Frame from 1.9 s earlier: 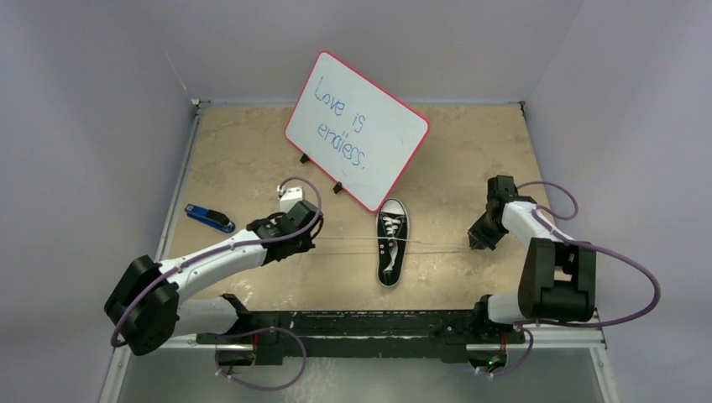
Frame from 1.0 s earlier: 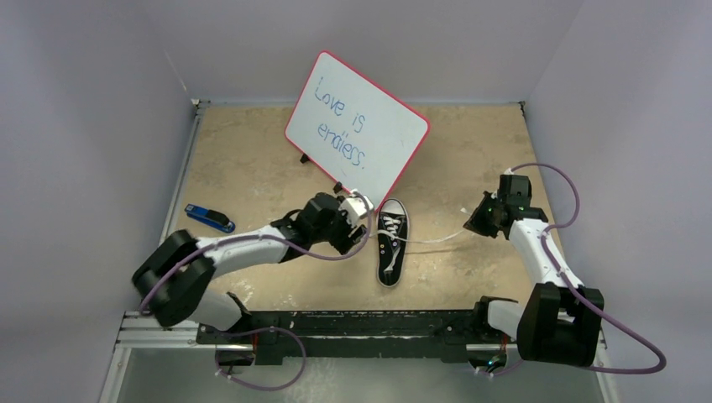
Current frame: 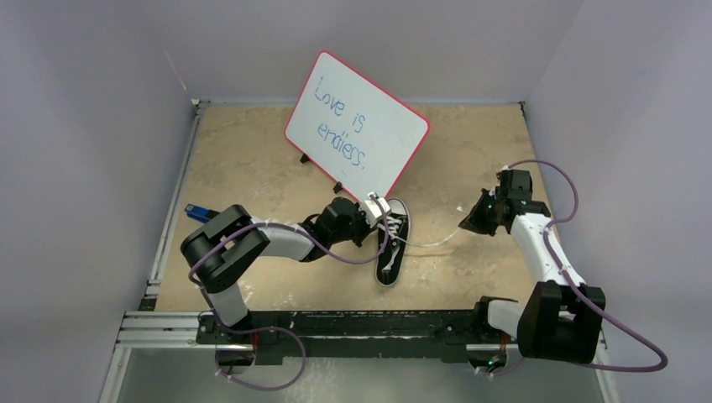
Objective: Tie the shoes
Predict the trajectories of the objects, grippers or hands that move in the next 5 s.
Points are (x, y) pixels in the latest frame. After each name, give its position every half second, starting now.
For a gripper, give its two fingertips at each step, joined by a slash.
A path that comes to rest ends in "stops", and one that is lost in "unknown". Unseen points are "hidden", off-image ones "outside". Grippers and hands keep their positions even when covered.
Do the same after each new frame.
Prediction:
white shoelace: (406, 238) (403, 229) (393, 223) (389, 231) stops
robot's left gripper: (377, 226)/(378, 227) (386, 216)/(387, 216) (386, 223)/(386, 224) (393, 237)/(393, 238) (393, 247)/(393, 247) (393, 244)/(393, 245) (390, 228)/(391, 228) (381, 221)/(381, 222) (381, 217)/(381, 218) stops
robot's right gripper: (462, 224)/(462, 224) (441, 197)/(441, 197) (382, 179)/(382, 179) (351, 219)/(351, 219) (343, 244)/(350, 243) (392, 192)/(409, 196) (396, 235)/(410, 230) (362, 271)/(369, 257) (354, 262)/(366, 246) (354, 258)/(365, 244) (357, 256)/(358, 254)

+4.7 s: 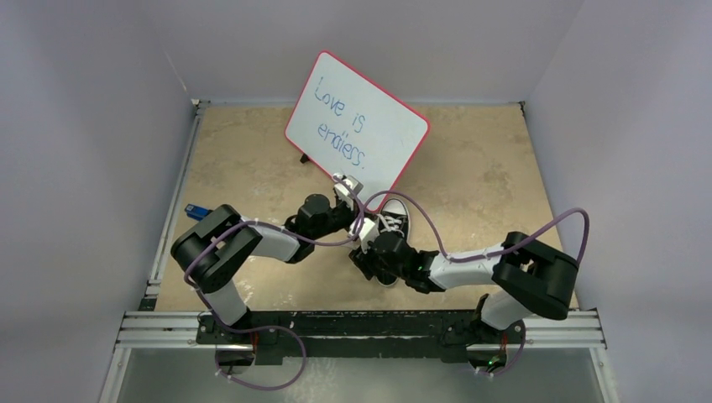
white shoelace: (387, 234) (387, 236) (386, 238) (387, 241) (391, 246) stops
robot's left gripper: (377, 215)/(377, 215) (376, 216)/(376, 217) (377, 216)/(377, 217) (379, 219)/(379, 219) (379, 221)/(379, 221) (382, 217)/(383, 218) (383, 218)/(383, 218) (384, 219)/(384, 219) (381, 220)/(381, 220) (376, 251)/(377, 252) (360, 243)/(373, 256)
robot's right gripper: (355, 261)/(366, 248) (355, 255)/(355, 255) (373, 251)/(373, 251) (421, 249)/(421, 249) (433, 272)/(445, 275) (390, 233)/(398, 227) (384, 245)/(393, 238) (391, 247)/(394, 245) (400, 248)/(400, 248) stops

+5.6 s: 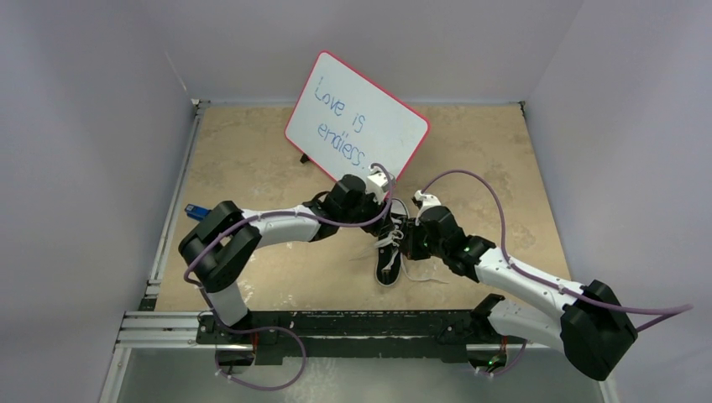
robot's right gripper: (400, 247)/(400, 247) (400, 247)/(400, 247) (400, 246)/(400, 246) (400, 237)/(400, 237) (398, 232)/(398, 232) (396, 232)/(396, 232) (396, 233)/(396, 233) (395, 232)/(400, 232) stops

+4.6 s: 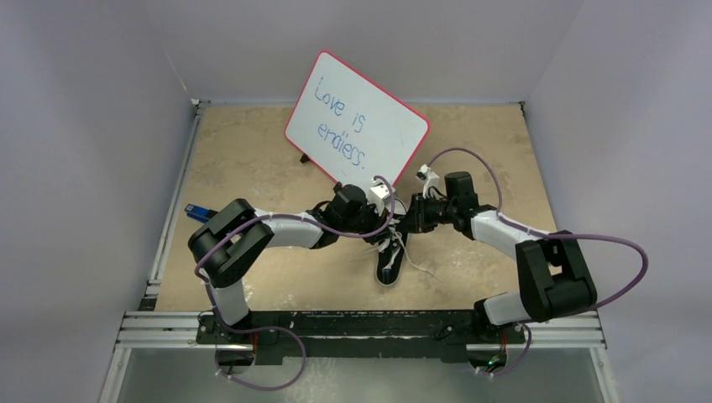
robot's right gripper: (396, 227)/(398, 227) (397, 230)/(399, 229) (397, 228)/(397, 228) (396, 228)/(396, 228) (402, 226)/(405, 226) (400, 227)/(404, 226) (398, 230)/(401, 229) (397, 230)/(397, 230) (396, 227)/(396, 227) (394, 226)/(394, 226) (400, 216)/(407, 215)

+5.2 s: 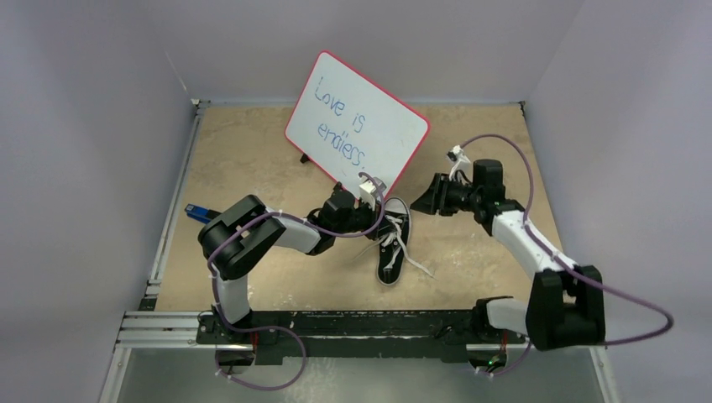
robot's left gripper: (397, 227)/(397, 228) (397, 227)/(397, 228) (395, 225)/(395, 226) (397, 224)/(397, 225) (397, 225)/(397, 226) (397, 226)/(398, 226) (397, 226)/(397, 226) (393, 225)/(395, 226) (378, 221)/(387, 228) (384, 240)/(387, 242) (383, 245)/(384, 245)
robot's right gripper: (410, 206)/(418, 206) (401, 223)/(404, 224) (402, 225)/(407, 227) (413, 211)/(419, 201) (400, 233)/(401, 225) (399, 229)/(400, 223) (395, 231)/(396, 225) (394, 229)/(394, 229) (395, 228)/(395, 228) stops

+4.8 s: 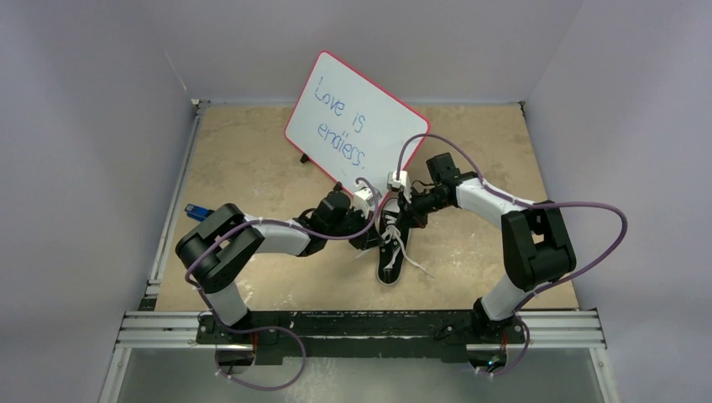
robot's left gripper: (384, 242)/(385, 243) (380, 252)/(381, 252) (373, 256)/(373, 256) (361, 263)/(361, 263) (367, 258)/(368, 258) (367, 259)/(367, 259) (368, 258)/(368, 259) (369, 257)/(370, 258) (369, 259)/(369, 259) (365, 260)/(366, 261) (365, 263)/(365, 263)
robot's right gripper: (395, 226)/(395, 226) (402, 218)/(402, 218) (415, 225)/(415, 225) (431, 216)/(431, 216) (417, 205)/(419, 204) (397, 225)/(405, 229) (390, 221)/(397, 226) (390, 222)/(392, 224) (394, 214)/(394, 214) (405, 214)/(405, 214) (415, 218)/(415, 218)

